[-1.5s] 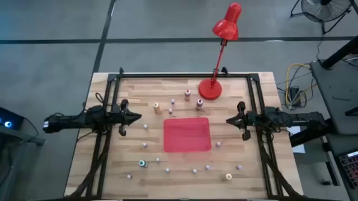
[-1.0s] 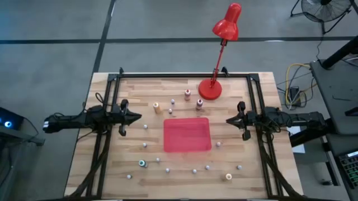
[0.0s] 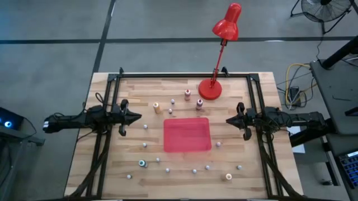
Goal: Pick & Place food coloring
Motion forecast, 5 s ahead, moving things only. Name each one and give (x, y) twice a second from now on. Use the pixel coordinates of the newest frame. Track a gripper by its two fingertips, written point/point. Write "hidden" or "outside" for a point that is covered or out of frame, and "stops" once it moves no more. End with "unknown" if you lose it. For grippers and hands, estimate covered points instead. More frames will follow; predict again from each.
robot's right gripper: (226, 122)/(226, 121) (227, 121)/(227, 118) (228, 108)/(228, 98) (213, 109)/(215, 98) (211, 114)/(212, 103) (205, 109)/(207, 99) (196, 94)/(202, 86) (200, 90)/(207, 83) (197, 94)/(205, 87) (195, 101)/(202, 92) (196, 105)/(203, 97)

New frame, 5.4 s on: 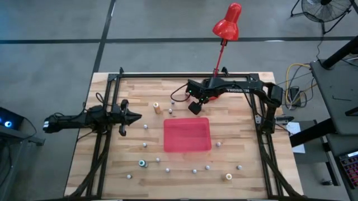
robot's right gripper: (195, 106)/(202, 98) (196, 109)/(202, 101) (197, 108)/(201, 102) (198, 106)/(201, 102) (200, 107)/(202, 103) (201, 106)/(204, 102) (203, 103)/(205, 98) (204, 111)/(205, 106) (205, 125)/(206, 119) (202, 128)/(203, 123) (200, 126)/(201, 121)

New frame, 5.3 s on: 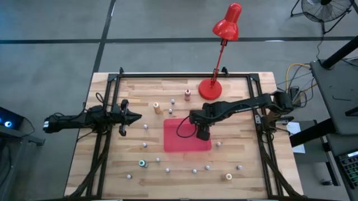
robot's right gripper: (200, 127)/(201, 122) (199, 128)/(201, 123) (199, 128)/(200, 122) (199, 129)/(201, 118) (200, 127)/(202, 113) (201, 123)/(204, 108) (210, 133)/(209, 118) (227, 152)/(222, 136) (230, 163)/(228, 146) (226, 176)/(227, 159) (225, 181)/(226, 164)

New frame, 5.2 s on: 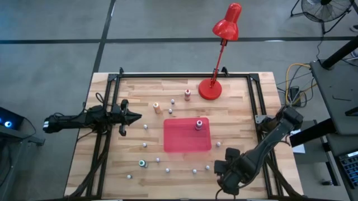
robot's right gripper: (226, 181)/(227, 165) (227, 182)/(228, 166) (226, 183)/(227, 168) (225, 184)/(226, 168) (225, 181)/(226, 169) (225, 178)/(226, 172) (225, 178)/(226, 172) (225, 173)/(225, 167) (220, 164)/(221, 158) (210, 149)/(211, 143) (200, 139)/(201, 133)

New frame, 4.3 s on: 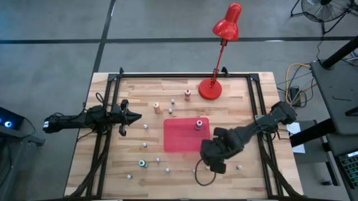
robot's right gripper: (214, 155)/(214, 150) (206, 141)/(207, 136) (194, 137)/(195, 132) (195, 139)/(196, 133) (195, 139)/(197, 134) (200, 138)/(201, 133) (201, 138)/(202, 133) (198, 136)/(201, 131) stops

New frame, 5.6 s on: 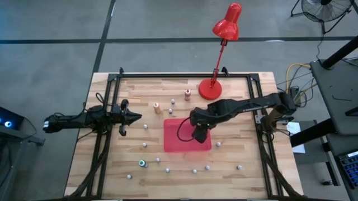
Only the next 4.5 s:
robot's right gripper: (199, 131)/(203, 124) (204, 129)/(205, 121) (201, 113)/(201, 105) (198, 104)/(199, 93) (190, 93)/(193, 83) (187, 88)/(191, 80) (188, 89)/(193, 81) (187, 91)/(191, 83) (187, 93)/(191, 85) (186, 95)/(190, 87)

